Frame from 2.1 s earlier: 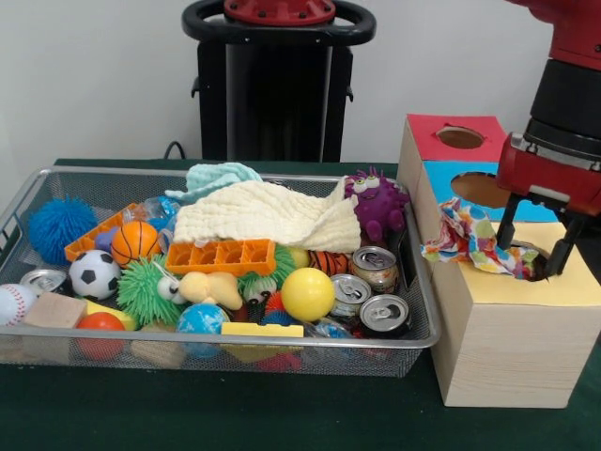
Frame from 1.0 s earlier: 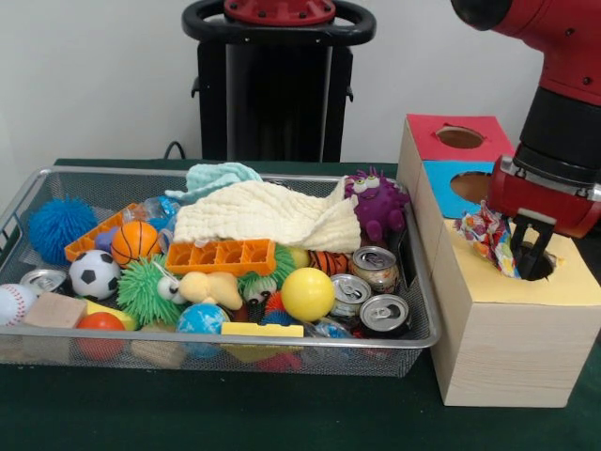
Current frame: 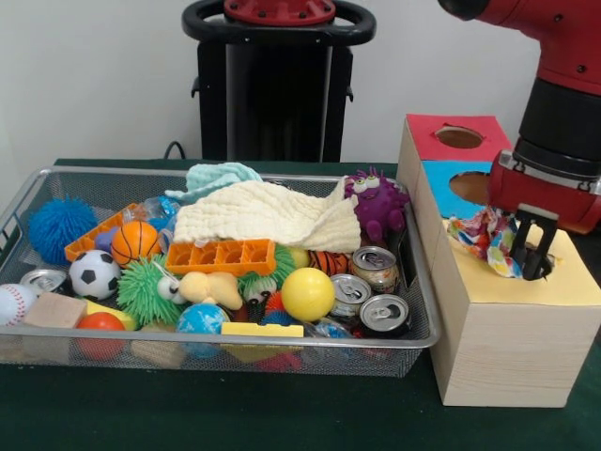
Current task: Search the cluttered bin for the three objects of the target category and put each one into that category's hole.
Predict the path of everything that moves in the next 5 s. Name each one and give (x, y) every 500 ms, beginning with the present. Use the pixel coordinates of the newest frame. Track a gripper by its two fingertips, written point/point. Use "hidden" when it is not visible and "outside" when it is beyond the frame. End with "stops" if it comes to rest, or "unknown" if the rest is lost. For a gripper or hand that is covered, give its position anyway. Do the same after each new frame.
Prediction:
crumpled polka-dot paper: (489, 242) (484, 240) (487, 241) (497, 245) (489, 261) stops
gripper: (509, 278)/(509, 278) (511, 264)/(511, 264) (521, 250)/(521, 250) (537, 243)/(537, 243) (559, 250)/(515, 236) (558, 250)/(514, 236) (555, 248)/(511, 234) (550, 242)/(507, 228) (549, 239)/(506, 225) (532, 204)/(492, 187) (548, 172)/(504, 154)

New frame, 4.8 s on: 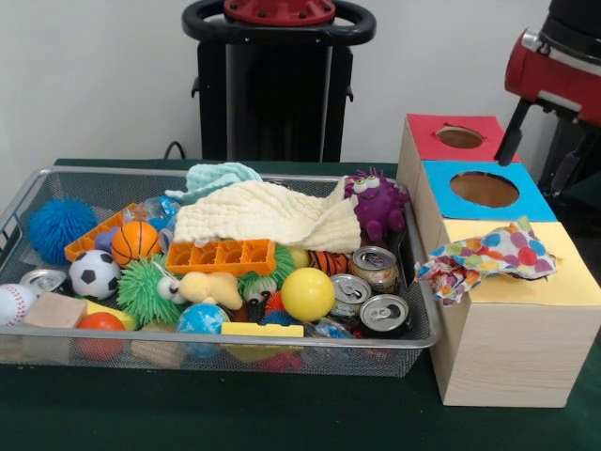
gripper: (540, 183)/(498, 165) (549, 176)/(502, 158) (541, 201)/(492, 183) (534, 213)/(486, 195) (526, 244)/(479, 225) (513, 268)/(467, 249) (493, 282)/(450, 263) (488, 284)/(445, 264) (483, 287)/(441, 267) (478, 291)/(436, 271) (474, 289)/(432, 269)

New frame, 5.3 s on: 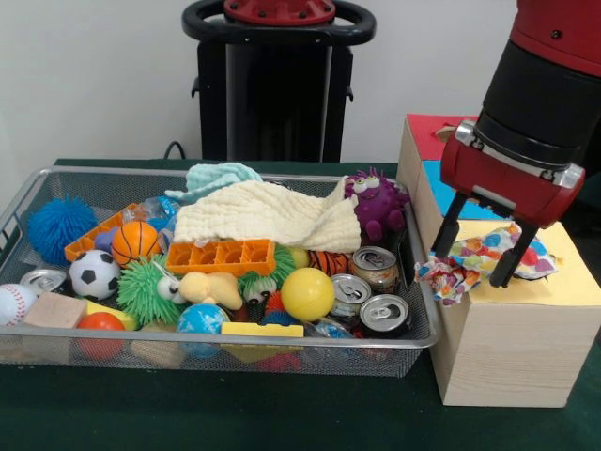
gripper: (478, 278)/(436, 257) (490, 245)/(455, 228) (489, 212)/(489, 212) (487, 192)/(487, 192) (477, 195)/(477, 195) (474, 202)/(474, 202) (497, 215)/(497, 215) (525, 219)/(525, 219) (519, 229)/(519, 229) (512, 227)/(512, 227) (515, 222)/(515, 222)

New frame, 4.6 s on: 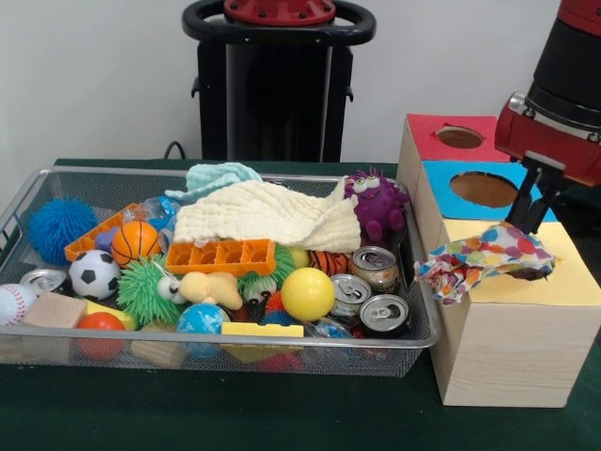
crumpled polka-dot paper: (485, 258) (489, 256) (491, 259) (487, 262) (484, 263) (483, 263) (483, 263) (480, 268) (479, 274) stops
gripper: (511, 226)/(511, 226) (516, 221)/(516, 221) (517, 216)/(517, 216) (510, 219)/(510, 219) (494, 224)/(494, 224) (505, 202)/(505, 202) (507, 201)/(507, 201) (501, 215)/(501, 215) (503, 241)/(503, 241) (511, 256)/(511, 256) (506, 274)/(506, 274)

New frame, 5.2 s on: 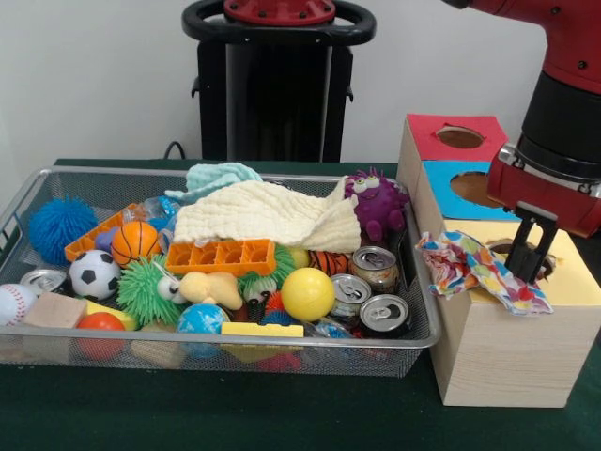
crumpled polka-dot paper: (483, 271) (493, 252) (496, 253) (497, 253) (496, 253) stops
gripper: (508, 275)/(508, 275) (516, 268)/(516, 268) (521, 255)/(521, 255) (521, 256)/(521, 256) (521, 256)/(521, 256) (520, 257)/(520, 257) (518, 245)/(518, 245) (540, 150)/(540, 150) (566, 142)/(566, 142) (555, 194)/(555, 194) (546, 198)/(546, 198)

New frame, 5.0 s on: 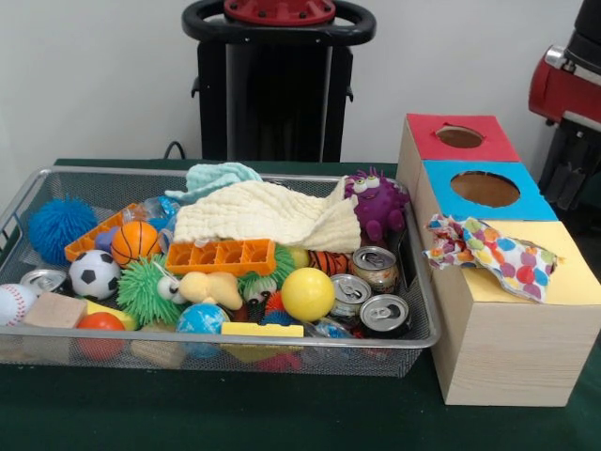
gripper: (546, 198)/(546, 198) (538, 228)/(538, 228) (478, 287)/(478, 287) (462, 305)/(462, 305) (467, 302)/(467, 302) (472, 286)/(472, 286) (477, 279)/(477, 279) (488, 287)/(488, 287) stops

